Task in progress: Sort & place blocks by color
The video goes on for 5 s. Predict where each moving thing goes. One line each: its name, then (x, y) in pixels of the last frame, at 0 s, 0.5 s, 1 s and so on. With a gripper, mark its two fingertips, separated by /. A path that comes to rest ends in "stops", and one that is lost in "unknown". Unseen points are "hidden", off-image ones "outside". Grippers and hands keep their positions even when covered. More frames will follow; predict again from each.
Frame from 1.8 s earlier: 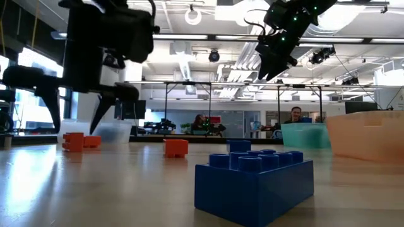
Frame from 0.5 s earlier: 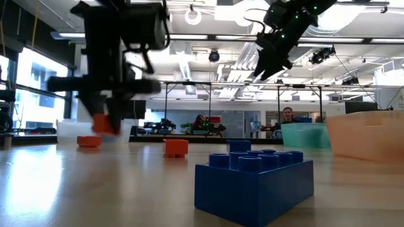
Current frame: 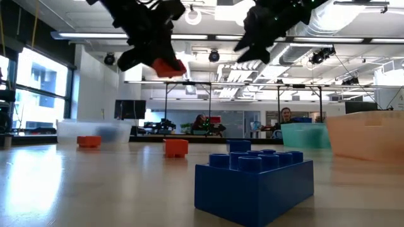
red toy brick: (169, 67) (189, 28) (188, 1) hidden hidden hidden hidden hidden (225, 20) (260, 51) (315, 61)
robot's left gripper: (174, 75)/(177, 72) (196, 31)/(197, 26) outside outside outside outside outside outside outside (205, 13)/outside (200, 31)/(203, 16)
robot's right gripper: (234, 51)/(237, 61) (216, 12)/(215, 27) outside/(205, 3) outside outside outside outside outside/(204, 5) (211, 26)/(213, 31) (255, 60)/(258, 64) (323, 73)/(327, 73)

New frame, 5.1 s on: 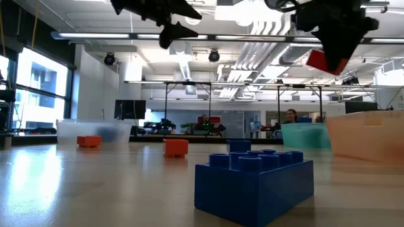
red toy brick: (327, 62) (365, 92) (387, 125) (389, 142) (388, 149) stops
robot's left gripper: (198, 35)/(201, 19) (195, 40)/(198, 25) (195, 40)/(198, 25) (195, 40)/(198, 25) (195, 40)/(198, 25) (195, 40)/(199, 22) (199, 29)/(203, 8) (201, 21)/outside (201, 22)/outside (201, 22)/outside outside
robot's right gripper: (332, 72)/(337, 72) (374, 102)/(379, 102) outside (392, 108)/outside outside outside outside outside outside outside (385, 59)/(385, 68)

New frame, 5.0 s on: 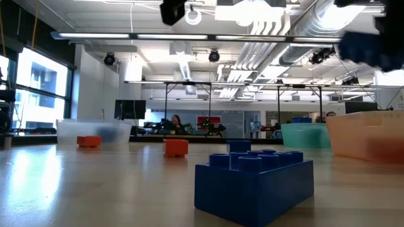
blue toy brick: (371, 50) (311, 9) hidden hidden hidden hidden hidden hidden hidden (177, 27) (141, 69)
robot's left gripper: outside outside outside outside outside outside outside outside outside (187, 31)/(189, 23) (146, 74)/(150, 72)
robot's right gripper: (385, 59)/(385, 68) outside outside outside outside outside outside outside outside outside outside/(229, 6)

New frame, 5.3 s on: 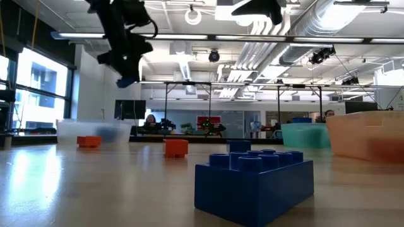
blue toy brick: (126, 81) (106, 103) (104, 118) (107, 125) (110, 131) (113, 137) stops
robot's left gripper: (131, 83)/(136, 82) (110, 105)/(116, 105) (106, 119)/(112, 120) (104, 124)/(110, 125) (99, 124)/(111, 126) (99, 111)/(111, 112) (113, 84)/(125, 79) (112, 60)/(122, 52) (106, 59)/(115, 52) stops
robot's right gripper: outside/(230, 14) outside/(233, 18) (224, 10)/(234, 26) (228, 30)/(236, 43) (230, 37)/(238, 49) (230, 36)/(238, 48) (225, 24)/(233, 40) outside (184, 1)/(197, 22) (170, 45)/(189, 63) (164, 78)/(189, 93)

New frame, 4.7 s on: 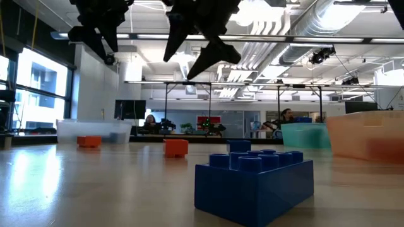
red toy brick: (175, 148) (175, 148) (176, 148) (177, 148) (186, 141) (202, 123) (218, 107) (234, 102) (261, 95) (330, 89) (378, 109)
robot's right gripper: (167, 61)/(188, 77) (164, 92)/(189, 106) (156, 122)/(184, 134) (161, 145)/(189, 154) (181, 152)/(192, 154) (181, 124)/(190, 125) (228, 112)/(234, 110) (251, 105)/(255, 100) (266, 102)/(270, 98) (334, 90)/(339, 87) (384, 110)/(391, 110)

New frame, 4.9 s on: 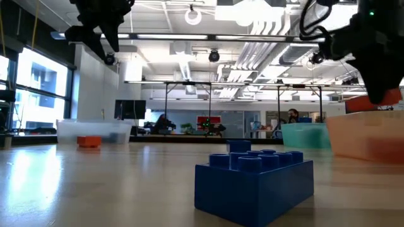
red toy brick: (373, 102) (390, 131) (385, 143) (380, 146) (376, 148) stops
green toy brick: hidden hidden hidden hidden hidden hidden hidden hidden (13, 126) (61, 90) (143, 29)
robot's left gripper: (105, 59)/(116, 53) (106, 53)/(117, 44) (74, 44)/(87, 34) (36, 35)/(54, 23) outside outside outside outside outside (50, 94)/(56, 83) (141, 41)/(144, 27)
robot's right gripper: (376, 104)/(383, 103) outside outside (338, 80)/(345, 82) (324, 78)/(328, 79) (322, 79)/(326, 80) (321, 79)/(325, 79) (321, 79)/(324, 79) (308, 75)/(313, 78) (270, 53)/(276, 64) (236, 5)/(239, 28)

